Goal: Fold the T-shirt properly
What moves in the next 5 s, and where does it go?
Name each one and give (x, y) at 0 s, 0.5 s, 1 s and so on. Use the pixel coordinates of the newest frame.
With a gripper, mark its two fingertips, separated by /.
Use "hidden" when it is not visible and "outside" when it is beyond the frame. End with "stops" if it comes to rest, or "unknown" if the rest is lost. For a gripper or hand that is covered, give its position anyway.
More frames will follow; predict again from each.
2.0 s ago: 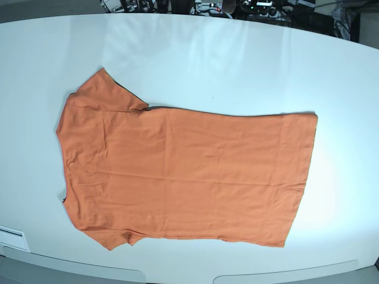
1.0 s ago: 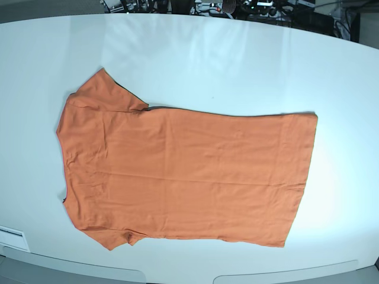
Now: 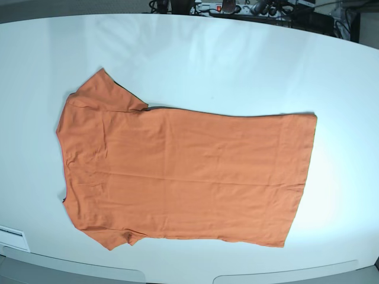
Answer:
orange T-shirt: (176, 169) (176, 169) (176, 169) (176, 169) (176, 169) (176, 169) (176, 169) (176, 169) (174, 169) (155, 147) (157, 116)
robot's left gripper: outside (282, 1)/(281, 1) (302, 71)/(302, 71) (327, 119)/(324, 98) (310, 117)/(311, 98) (299, 127)/(300, 115) (298, 121)/(298, 119) (298, 121)/(298, 119) (297, 122)/(297, 120) (284, 105)/(284, 103) (291, 71)/(291, 69)
robot's right gripper: outside outside (65, 53)/(64, 54) (84, 67)/(83, 67) (85, 66)/(84, 67) (86, 63)/(85, 63) (93, 68)/(79, 80) (116, 60)/(104, 73) (93, 84)/(92, 85) (55, 65)/(54, 66) (60, 19)/(59, 20)

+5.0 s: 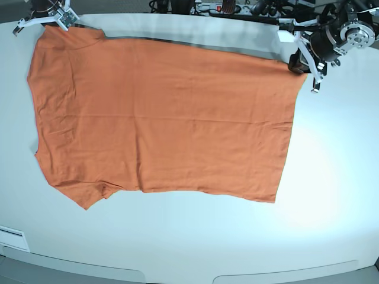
orange T-shirt: (156, 117) (160, 97) (160, 103) (159, 107) (158, 110) (158, 112) (158, 112) (157, 111) (154, 99) (152, 81) (150, 79)
robot's left gripper: (289, 72)/(289, 70) (297, 39)/(298, 37) (291, 76)/(292, 74) (278, 99)/(278, 97) (279, 116)/(278, 114) (279, 121)/(277, 118) (288, 130)/(287, 130) (261, 102)/(261, 102) (260, 66)/(259, 66) (260, 49)/(260, 49) (268, 70)/(267, 70)
robot's right gripper: (60, 22)/(59, 23) (58, 9)/(57, 10) (52, 48)/(51, 49) (66, 79)/(65, 80) (61, 84)/(60, 85) (58, 88)/(47, 94) (58, 86)/(57, 87) (71, 69)/(71, 69) (73, 48)/(72, 48) (68, 28)/(67, 29) (60, 42)/(56, 45)

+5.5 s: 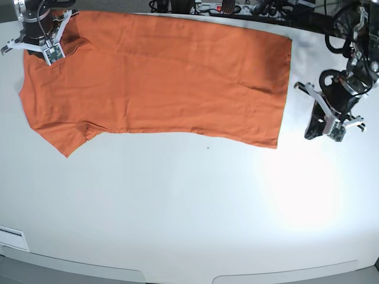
orange T-shirt: (149, 78) (150, 78) (151, 78) (152, 78) (152, 78) (153, 78) (154, 84) (163, 119) (162, 149) (160, 152) (161, 145)
robot's left gripper: (307, 139)/(307, 139) (303, 154)/(293, 154) (266, 137)/(257, 134) (268, 134)/(267, 134) (268, 135)/(268, 135) (268, 135)/(268, 135) (269, 138)/(268, 138) (280, 185)/(279, 184) (267, 220)/(266, 219) (273, 196)/(273, 196) (284, 187)/(284, 187)
robot's right gripper: (52, 56)/(48, 58) (51, 58)/(47, 60) (51, 63)/(47, 65) (57, 110)/(37, 116) (73, 152)/(57, 156) (74, 152)/(63, 151) (71, 149)/(70, 149) (72, 188)/(71, 188) (77, 221)/(75, 222) (70, 211)/(68, 211) (68, 181)/(66, 181)

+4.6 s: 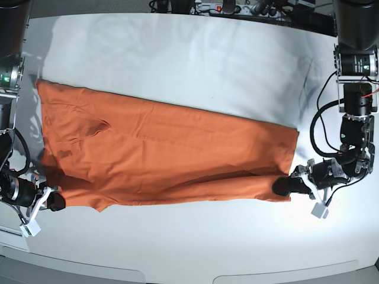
orange T-shirt: (159, 151) (161, 143) (160, 135) (160, 132) stops
robot's left gripper: (277, 193)/(276, 192) (286, 186)/(285, 185) (288, 173)/(288, 173) (286, 161)/(286, 161) (291, 158)/(285, 157) (302, 149)/(294, 148) (332, 163)/(325, 164) (313, 141)/(307, 143) (313, 146)/(305, 148) (278, 147)/(272, 149) (275, 150)/(274, 150)
robot's right gripper: (66, 209)/(64, 210) (66, 178)/(65, 179) (66, 167)/(65, 168) (65, 159)/(64, 160) (74, 146)/(72, 146) (77, 159)/(67, 163) (75, 161)/(75, 161) (26, 167)/(25, 167) (15, 166)/(15, 166) (15, 166)/(15, 166) (45, 145)/(45, 145)

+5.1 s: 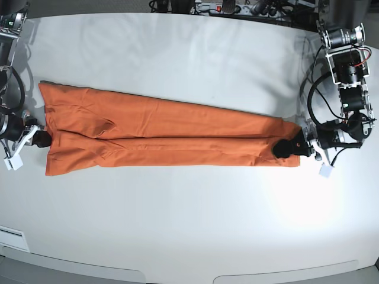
orange T-shirt: (158, 132) (158, 132) (154, 134) (149, 135) (135, 133) (126, 131) (122, 131) stops
robot's left gripper: (275, 150)/(274, 150) (275, 150)/(274, 151) (277, 161)/(276, 161) (248, 168)/(248, 168) (212, 155)/(211, 155) (181, 155)/(180, 155) (160, 161)/(154, 160) (158, 160)/(158, 160) (168, 150)/(168, 150) (188, 152)/(188, 152) (185, 152)/(184, 152)
robot's right gripper: (52, 146)/(51, 146) (71, 142)/(70, 142) (71, 135)/(70, 135) (71, 135)/(70, 135) (70, 134)/(70, 134) (70, 134)/(70, 134) (70, 134)/(70, 134) (71, 134)/(71, 134) (72, 145)/(71, 145) (48, 130)/(39, 128) (79, 128)/(73, 126)

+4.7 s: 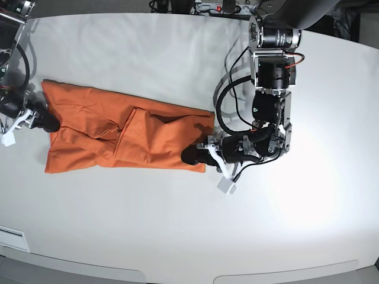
orange T-shirt: (121, 130) (120, 130) (98, 130) (113, 140) (129, 133) (140, 127) (143, 125) stops
robot's left gripper: (188, 152)/(188, 152) (179, 150)/(178, 150) (166, 162)/(166, 162) (178, 148)/(178, 148) (177, 144)/(177, 144) (201, 159)/(201, 159) (222, 163)/(221, 162) stops
robot's right gripper: (61, 125)/(53, 123) (74, 128)/(74, 128) (44, 150)/(43, 150) (83, 166)/(82, 167) (163, 129)/(162, 130) (171, 124)/(159, 144) (153, 123)/(141, 142) (153, 107)/(139, 124) (156, 111)/(149, 119) (143, 118)/(141, 120) (155, 132)/(153, 134)

